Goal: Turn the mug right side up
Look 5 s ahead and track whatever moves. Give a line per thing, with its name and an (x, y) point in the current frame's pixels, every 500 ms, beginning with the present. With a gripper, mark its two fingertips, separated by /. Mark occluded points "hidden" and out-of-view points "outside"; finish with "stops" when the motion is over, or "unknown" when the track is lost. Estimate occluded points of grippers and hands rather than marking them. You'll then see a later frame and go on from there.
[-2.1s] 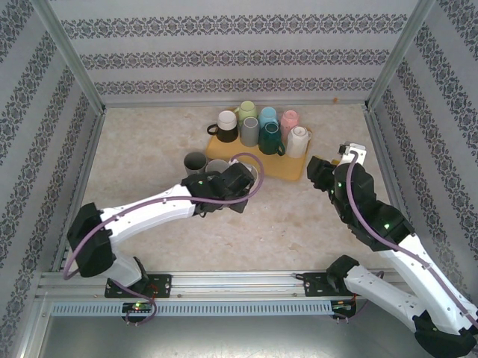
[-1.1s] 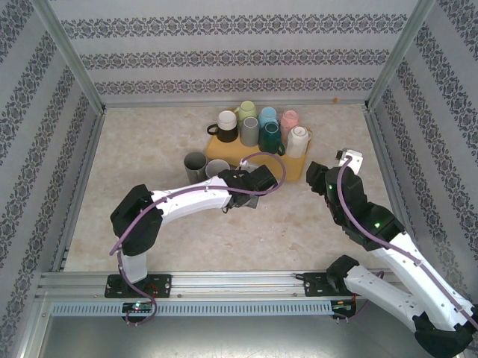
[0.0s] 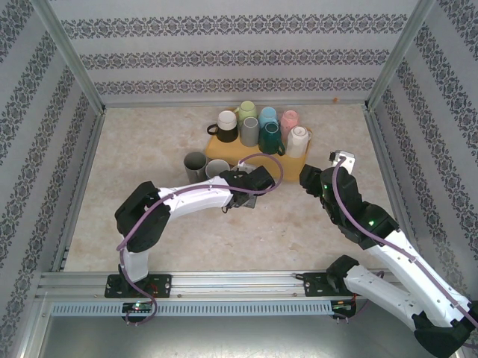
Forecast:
robot's left gripper: (236, 193)/(244, 195) (231, 181)/(246, 185) (221, 174)/(234, 184) (204, 170)/(218, 178) (204, 168)/(218, 176) (205, 166)/(218, 174) (204, 166)/(218, 174) (203, 165)/(217, 174) (201, 165)/(215, 173) stops
robot's right gripper: (308, 167)/(324, 172) (299, 168)/(316, 171) (270, 163)/(286, 161) (265, 142)/(281, 141) (268, 143)/(285, 141) (264, 144)/(279, 142) (264, 148)/(276, 146) (269, 143)/(282, 141) (270, 146)/(279, 144) (274, 145)/(275, 145) (277, 149)/(278, 149)

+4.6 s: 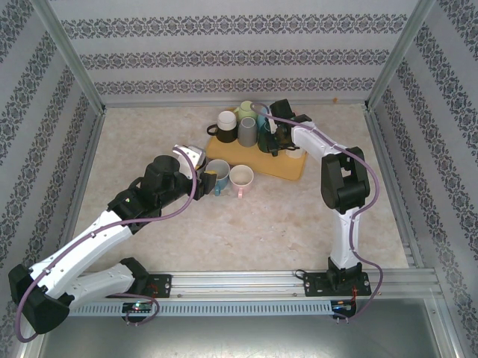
dark green mug: (268, 137) (271, 134) (274, 123) (276, 109) (269, 116) (267, 120) (273, 138) (279, 157) (285, 175) (274, 180) hidden
robot's left gripper: (200, 165)/(214, 173) (198, 164)/(213, 172) (202, 161)/(219, 172) (229, 149)/(241, 157) (252, 143)/(253, 147) (255, 139)/(254, 140) (253, 142)/(253, 143) (246, 156)/(247, 157) (272, 188)/(274, 189) (269, 193)/(271, 194) (265, 192)/(267, 192)
robot's right gripper: (274, 145)/(275, 145) (277, 147)/(278, 147) (277, 127)/(277, 128) (276, 127)/(276, 127) (269, 137)/(269, 137) (268, 142)/(268, 142) (268, 147)/(270, 144) (304, 146)/(320, 147) (345, 150)/(368, 161) (349, 154)/(372, 165) (341, 158)/(365, 168)

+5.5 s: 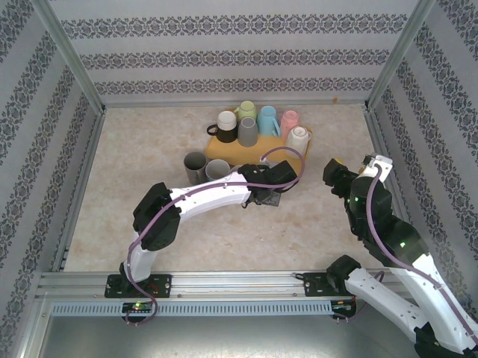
white mug: (297, 142) (297, 142) (297, 142) (297, 142) (297, 142) (297, 142) (297, 142) (297, 142) (294, 144) (281, 149) (276, 151)
robot's left gripper: (264, 193)/(266, 194) (262, 193)/(268, 195) (259, 194)/(269, 196) (258, 188)/(272, 190) (239, 167)/(252, 171) (215, 159)/(229, 165) (213, 165)/(227, 173) stops
robot's right gripper: (335, 160)/(359, 169) (331, 161)/(354, 170) (329, 160)/(352, 168) (316, 164)/(339, 167) (286, 155)/(309, 151) (280, 134)/(301, 134) (295, 116)/(311, 125) (291, 111)/(306, 120) (291, 121)/(306, 131) (278, 135)/(293, 145) (278, 135)/(295, 143)

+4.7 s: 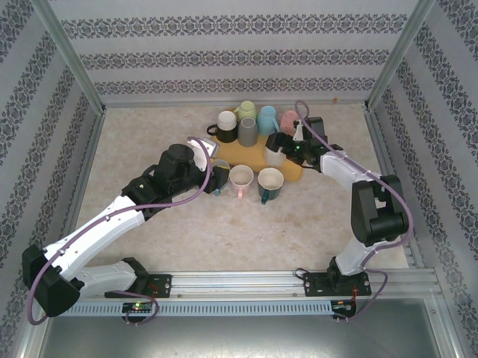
robot's right gripper: (269, 143)/(285, 152) (279, 133)/(295, 142) (269, 139)/(286, 140) (265, 151)/(283, 149) (267, 155)/(286, 152) (276, 149)/(294, 149) (270, 153)/(291, 152) (278, 152)/(291, 151) (281, 158)/(292, 157) (280, 158)/(287, 157) (281, 157)/(284, 157)

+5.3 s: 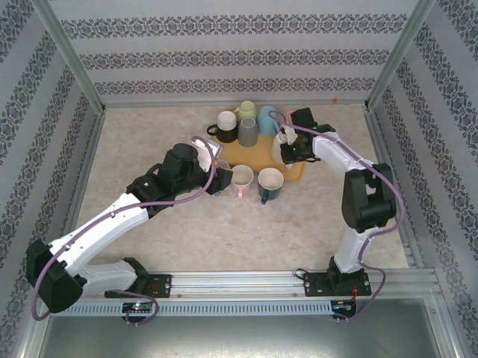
white mug: (283, 148) (288, 114) (273, 126) (258, 140) (254, 141) (254, 142) (254, 143) (250, 147) (217, 156) (191, 198) (194, 199)
robot's left gripper: (218, 164)/(231, 172) (222, 166)/(234, 174) (237, 166)/(244, 171) (238, 164)/(240, 169) (237, 164)/(237, 168) (237, 162)/(237, 163) (237, 162)/(237, 163) (235, 165)/(235, 166) (201, 172)/(203, 174) (182, 208)/(185, 209) (186, 213)/(190, 214)
robot's right gripper: (286, 158)/(289, 157) (290, 130)/(292, 129) (266, 145)/(268, 145) (253, 160)/(254, 159) (249, 162)/(249, 161) (247, 165)/(247, 164) (247, 165)/(247, 164) (245, 171)/(246, 166) (268, 168)/(280, 164) (275, 166)/(295, 164) (273, 168)/(293, 165)

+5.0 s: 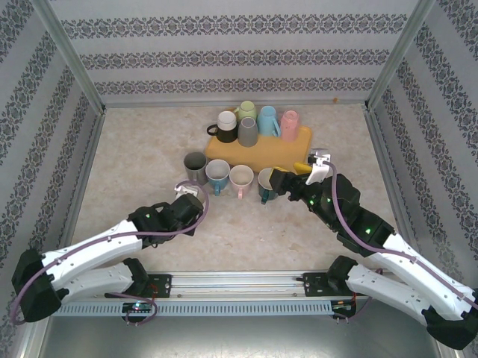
robot's left gripper: (187, 213)/(190, 214) (196, 210)/(199, 211) (195, 207)/(198, 208) (192, 205)/(201, 207) (190, 201)/(201, 203) (201, 167)/(218, 174) (216, 111)/(230, 120) (190, 102)/(203, 110) (196, 109)/(208, 111) (203, 122)/(211, 124) (210, 130)/(218, 132)
robot's right gripper: (273, 168)/(293, 165) (272, 171)/(292, 168) (272, 171)/(293, 168) (272, 171)/(293, 168) (271, 171)/(292, 168) (263, 175)/(284, 170) (270, 163)/(290, 161) (264, 165)/(283, 162) stops

